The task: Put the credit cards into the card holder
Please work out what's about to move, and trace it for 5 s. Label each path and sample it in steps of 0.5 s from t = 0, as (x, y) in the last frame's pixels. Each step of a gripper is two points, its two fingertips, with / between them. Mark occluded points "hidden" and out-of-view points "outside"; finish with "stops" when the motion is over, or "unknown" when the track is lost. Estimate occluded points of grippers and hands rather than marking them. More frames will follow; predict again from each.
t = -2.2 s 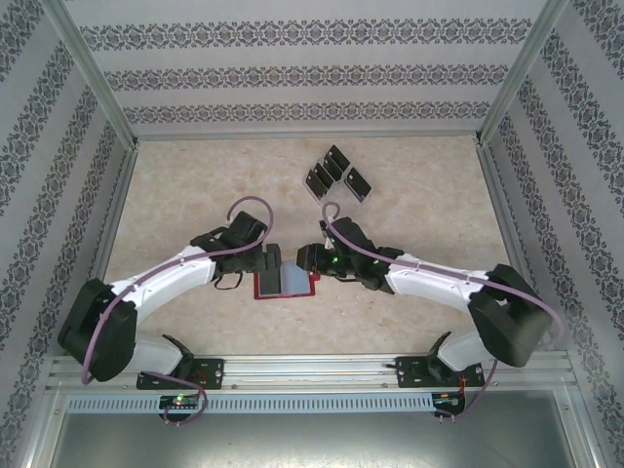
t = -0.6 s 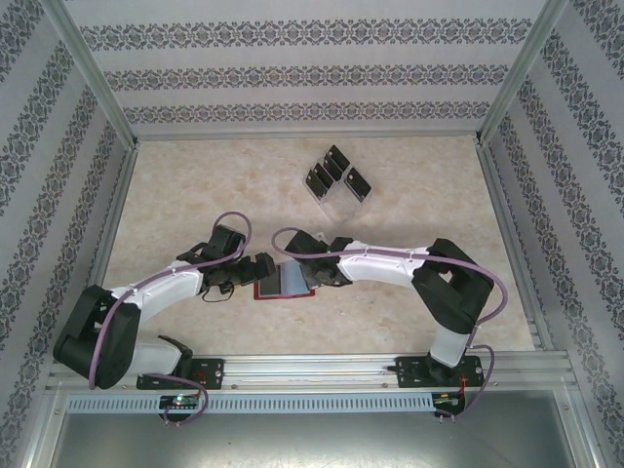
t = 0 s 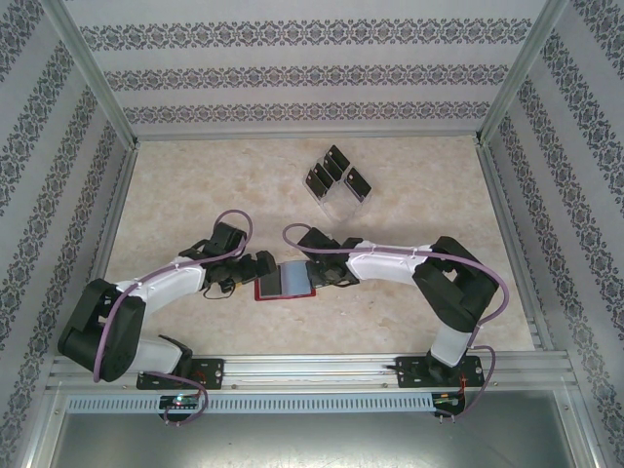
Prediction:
red card holder: (285, 281) (283, 280) (291, 278) (298, 277) stops
robot's left gripper: (244, 280)/(272, 268) (248, 279)/(277, 267) (269, 267)/(296, 257) (292, 260)/(318, 250) (308, 262)/(334, 252) (312, 260)/(336, 250) (313, 256)/(336, 245) (316, 254)/(339, 243) (319, 253)/(343, 244) (274, 248)/(305, 248) (239, 254)/(273, 253)
robot's right gripper: (320, 275)/(322, 275) (318, 275)/(319, 275) (320, 274)/(321, 274) (316, 272)/(325, 270) (333, 275)/(340, 275) (334, 274)/(341, 274) (328, 271)/(337, 272) (327, 270)/(339, 271) (330, 273)/(333, 273) (299, 275)/(302, 276) (302, 289)/(304, 289)

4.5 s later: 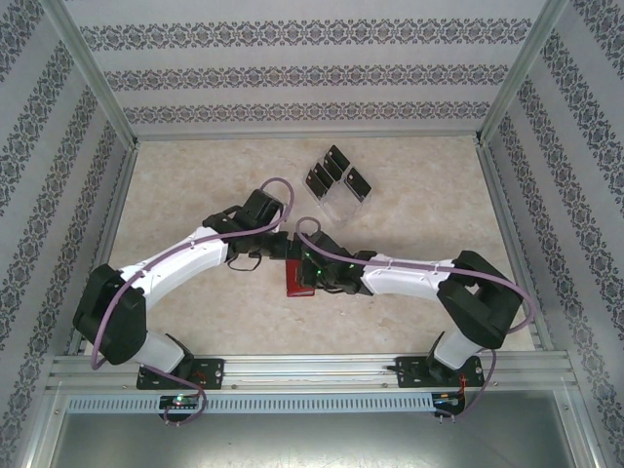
robot's left gripper: (273, 248)/(305, 249) (239, 253)/(273, 253) (248, 253)/(281, 251) (254, 260)/(286, 260) (261, 262)/(293, 262) stops
robot's right gripper: (299, 276)/(301, 276) (302, 288)/(304, 289) (306, 286)/(307, 286) (307, 285)/(308, 285) (306, 285)/(307, 285) (313, 268)/(320, 269) (314, 262)/(329, 262) (308, 269)/(321, 268) (314, 270)/(320, 270) stops

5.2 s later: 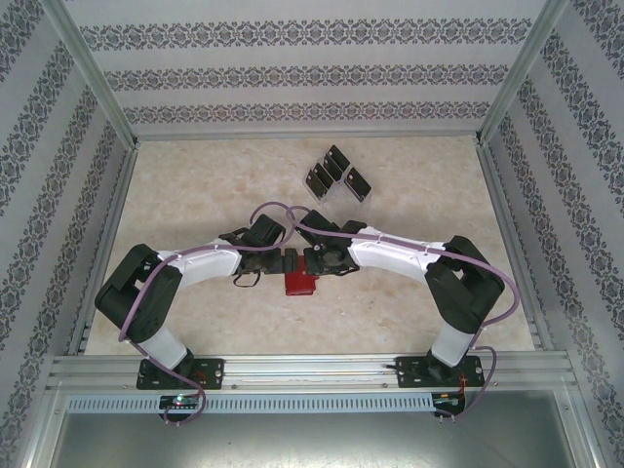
robot's right gripper: (312, 268)/(322, 267) (311, 270)/(321, 269) (314, 270)/(318, 269) (314, 267)/(317, 267) (314, 267)/(317, 267) (315, 268)/(317, 268) (311, 270)/(312, 270) (304, 269)/(304, 269) stops

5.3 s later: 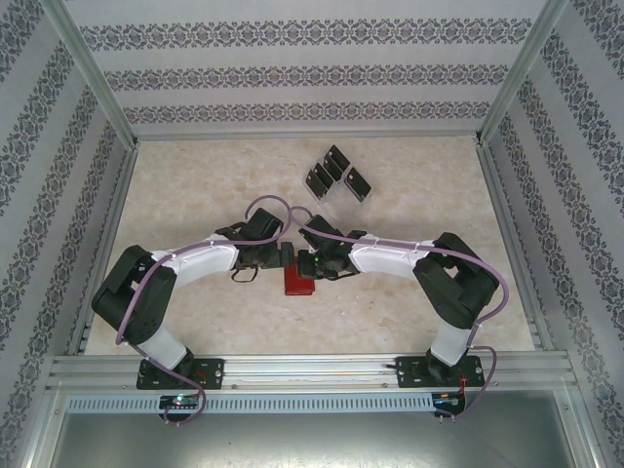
red card holder: (299, 275) (299, 275) (299, 275) (298, 275) (299, 275) (300, 275) (305, 274) (309, 274) (310, 274) (314, 276) (316, 277)
robot's right gripper: (301, 272)/(302, 272) (301, 272)/(302, 272) (301, 273)/(301, 273) (300, 272)/(301, 272) (302, 273)/(303, 273) (302, 271)/(303, 271) (312, 270)/(312, 270) (312, 271)/(313, 271) (313, 271)/(313, 271) (318, 272)/(319, 272) (322, 273)/(322, 273)

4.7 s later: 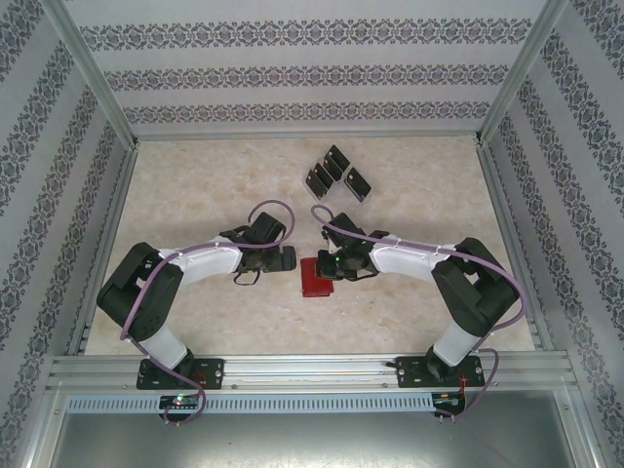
robot's left gripper: (256, 264)/(289, 262) (257, 264)/(289, 262) (257, 264)/(289, 263) (257, 264)/(289, 262) (257, 264)/(289, 262) (257, 264)/(289, 263) (258, 264)/(291, 262) (276, 263)/(308, 263) (275, 262)/(308, 261) (249, 231)/(283, 225) (177, 220)/(216, 214)
robot's right gripper: (320, 273)/(320, 273) (323, 272)/(324, 272) (322, 273)/(322, 273) (321, 275)/(322, 275) (321, 275)/(321, 275) (320, 273)/(321, 273) (322, 272)/(323, 272) (324, 272)/(325, 273) (320, 267)/(328, 269) (313, 228)/(340, 235) (414, 187)/(449, 200)

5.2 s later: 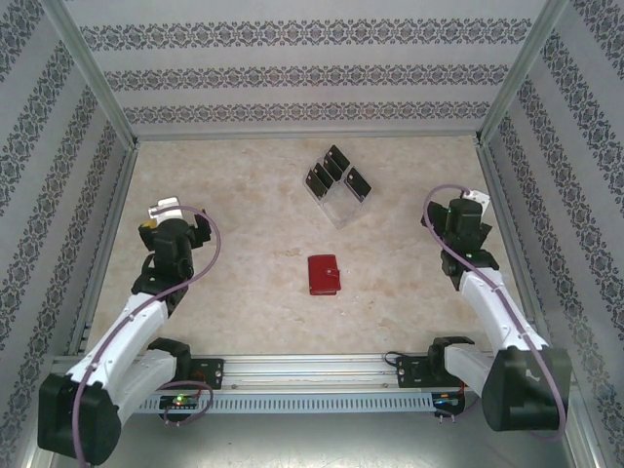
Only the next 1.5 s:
robot's left gripper: (156, 221)/(195, 212) (171, 228)/(205, 226) (189, 223)/(222, 225) (186, 218)/(219, 219)
robot's right gripper: (437, 207)/(471, 222) (420, 223)/(453, 230) (413, 216)/(445, 220) (405, 212)/(438, 213)

